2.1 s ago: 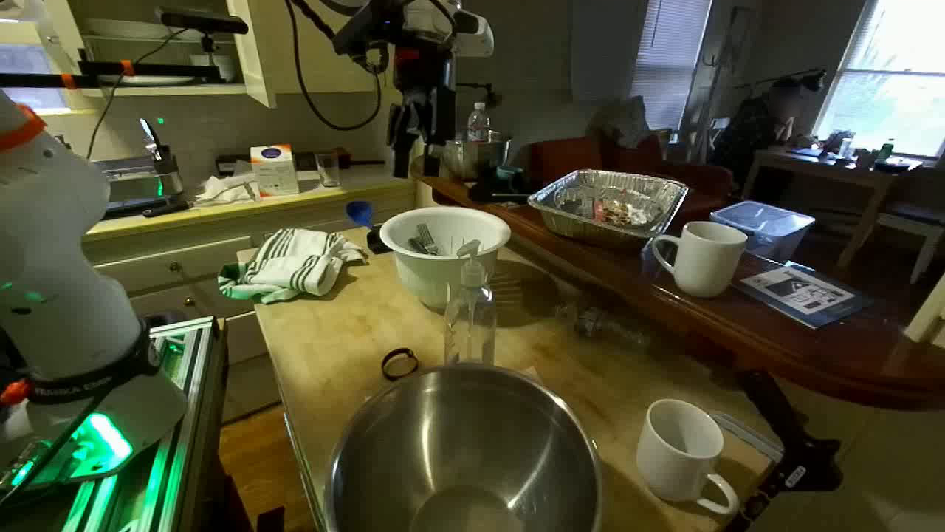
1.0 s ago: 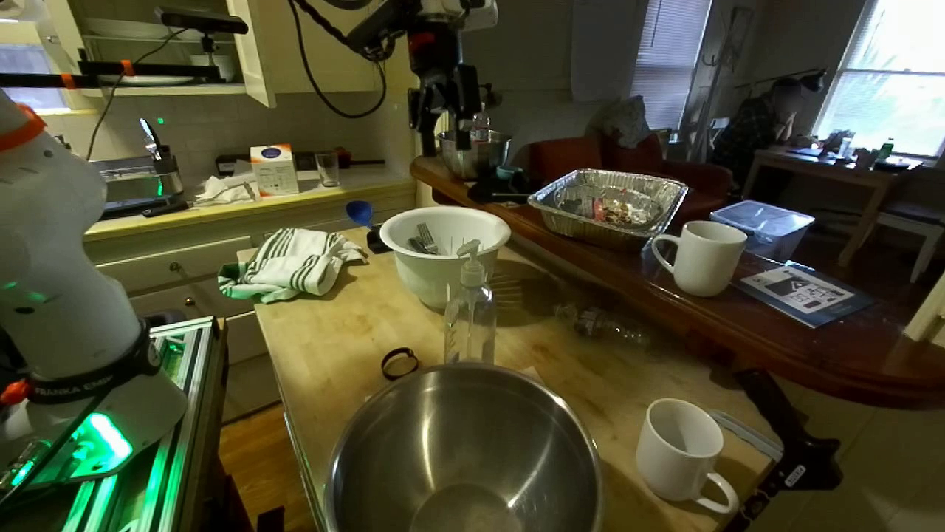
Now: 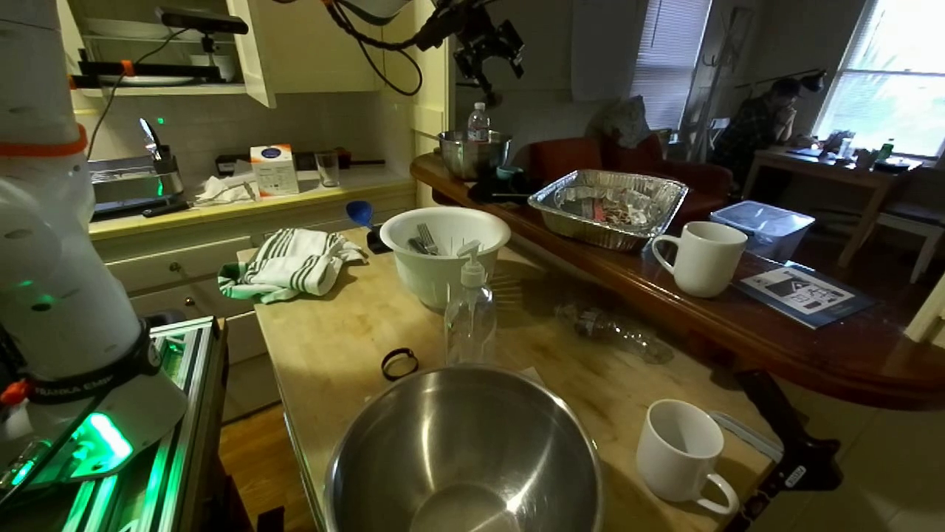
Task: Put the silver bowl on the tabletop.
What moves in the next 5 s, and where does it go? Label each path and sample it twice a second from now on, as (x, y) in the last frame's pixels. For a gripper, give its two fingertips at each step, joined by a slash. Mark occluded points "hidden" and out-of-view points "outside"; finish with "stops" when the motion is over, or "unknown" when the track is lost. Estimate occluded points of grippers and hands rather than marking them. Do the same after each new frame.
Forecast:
small silver bowl: (474, 157) (474, 157) (474, 157) (474, 157) (474, 157) (473, 156) (468, 154) (463, 145) (452, 127) (423, 120) (403, 133)
clear water bottle with white cap: (478, 136) (478, 136) (478, 136) (478, 136) (478, 136) (477, 136) (471, 135) (466, 126) (452, 107) (421, 100) (401, 114)
gripper: (521, 76)/(491, 90) (521, 82)/(495, 94) (506, 116)/(488, 122) (505, 136)/(491, 136) (503, 152)/(491, 147) (497, 162)/(489, 157) (491, 152)/(489, 152) (486, 149)/(485, 148) (483, 117)/(482, 116) (455, 111)/(453, 111) (421, 127)/(420, 127)

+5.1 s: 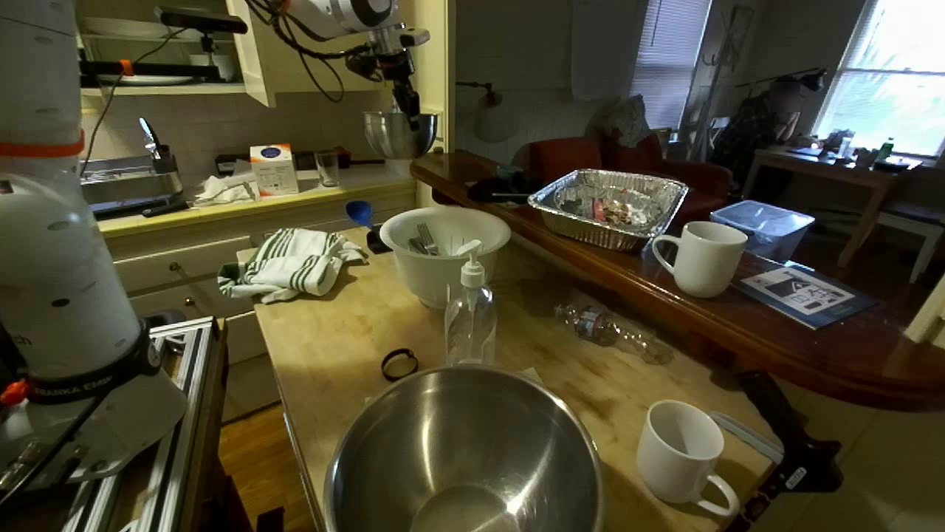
small silver bowl: (400, 134) (397, 147) (383, 163) (360, 189) (347, 209) (341, 225) (336, 240) (350, 245) (360, 248) (375, 247) (390, 245)
clear water bottle with white cap: (399, 117) (398, 130) (387, 145) (367, 170) (358, 190) (355, 206) (353, 221) (365, 223) (374, 227) (387, 225) (401, 223)
white plastic colander: (446, 256) (446, 256) (446, 256) (446, 256) (446, 256) (446, 256) (446, 256) (449, 254) (453, 255) (466, 258) (480, 261)
metal forks: (425, 245) (425, 245) (425, 245) (425, 245) (425, 245) (425, 245) (425, 245) (428, 244) (432, 245) (442, 248) (452, 251)
gripper: (417, 130)/(416, 129) (416, 139)/(415, 139) (405, 160)/(404, 159) (373, 187)/(372, 186) (343, 217)/(344, 215) (337, 228)/(337, 227) (335, 244)/(335, 243) (355, 244)/(355, 243) (367, 249)/(368, 248) (379, 245)/(379, 244) (387, 251)/(387, 249)

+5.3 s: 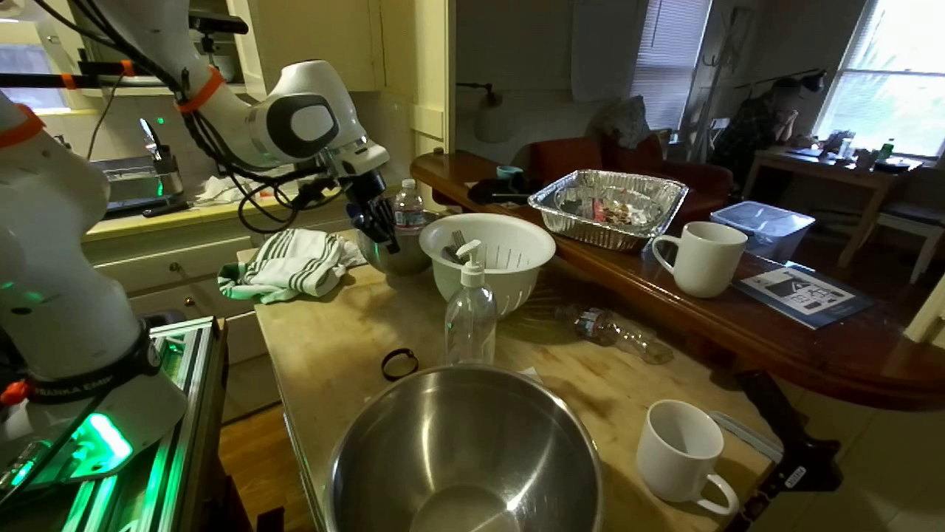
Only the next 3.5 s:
gripper: (396, 252)/(396, 250) (398, 253)/(399, 252) (388, 248)/(388, 247) (394, 251)/(395, 249) (401, 253)/(401, 252) (403, 253)/(403, 251) (403, 251)/(405, 237) (376, 246)/(383, 229)

